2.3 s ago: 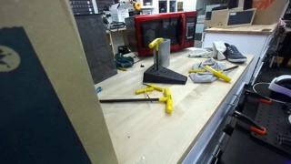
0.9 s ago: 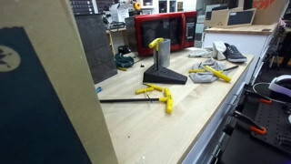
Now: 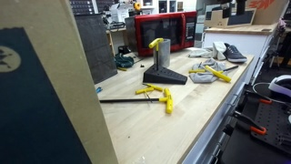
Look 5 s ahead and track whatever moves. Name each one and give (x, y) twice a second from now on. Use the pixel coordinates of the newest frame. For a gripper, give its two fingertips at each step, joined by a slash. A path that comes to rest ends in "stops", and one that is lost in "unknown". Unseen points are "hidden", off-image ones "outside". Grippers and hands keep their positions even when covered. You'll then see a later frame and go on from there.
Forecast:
gripper: (238, 16)/(227, 18) (223, 27)/(211, 33) (223, 30)/(210, 37) (212, 32)/(200, 38) (218, 42)/(206, 48) (227, 54)/(214, 60) (223, 59)/(211, 65) (223, 66)/(211, 73) (222, 69)/(210, 75) (218, 66)/(206, 73) (219, 71)/(207, 77)

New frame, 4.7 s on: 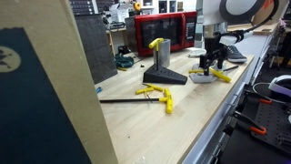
large yellow T-handle hex key: (221, 73) (222, 74) (222, 74) (222, 74) (222, 74) (222, 74) (221, 72) (216, 64) (212, 53) (204, 40) (192, 24)
gripper: (219, 68)/(207, 74) (220, 71)/(207, 77) (221, 68)/(209, 74) (223, 67)/(210, 74) (224, 73)/(213, 80) (222, 79)/(217, 82) (219, 78)/(216, 80) (215, 66)/(212, 68) (212, 54)/(209, 55) (202, 37)/(199, 37) (189, 18)/(185, 17)

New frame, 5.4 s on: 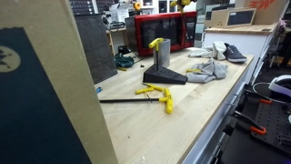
large yellow T-handle hex key: (182, 12) (177, 11) (172, 11) (170, 11) (163, 7) (155, 5) (154, 6) (158, 9) (160, 14) (157, 16) (159, 23)
gripper: (181, 8)/(177, 6) (170, 4)/(166, 1) (170, 7)/(166, 4) (168, 8)/(165, 5) outside outside outside (157, 2)/outside (157, 6)/(154, 3) (154, 8)/(151, 4) (158, 13)/(155, 10)

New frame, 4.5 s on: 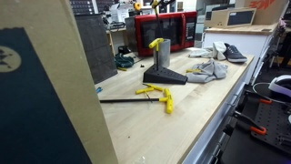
large yellow T-handle hex key: (157, 16) (160, 24) (161, 32) (161, 42) (161, 45) stops
gripper: (154, 8)/(151, 4) (158, 13)/(155, 10) (159, 22)/(156, 20) (159, 32)/(156, 30) (162, 33)/(157, 30) (174, 11)/(163, 3) outside outside outside outside (180, 3)/outside

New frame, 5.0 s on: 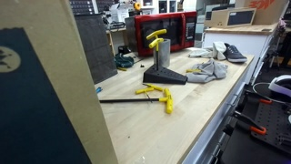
gripper: (180, 3)/outside (179, 3)/outside (175, 8)/(159, 2) (166, 16)/(151, 10) (164, 20)/(149, 17) (167, 22)/(153, 21) (165, 29)/(153, 29) (164, 32)/(151, 32) (160, 34)/(152, 35) (159, 34)/(156, 35) (159, 30)/(156, 30)

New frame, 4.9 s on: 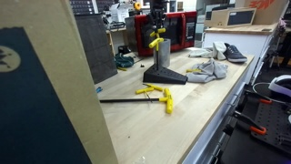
large yellow T-handle hex key: (159, 43) (157, 27) (156, 14) (153, 12) (150, 10) (148, 18) (147, 29) (149, 34) (151, 38) (153, 41) (153, 42)
gripper: (159, 33)/(156, 33) (158, 14)/(154, 14) (158, 2)/(154, 1) (152, 0)/outside outside (149, 5)/(145, 4) (148, 16)/(144, 14) (149, 24)/(145, 23) (150, 23)/(145, 22) (154, 27)/(149, 25) (155, 28)/(150, 27)

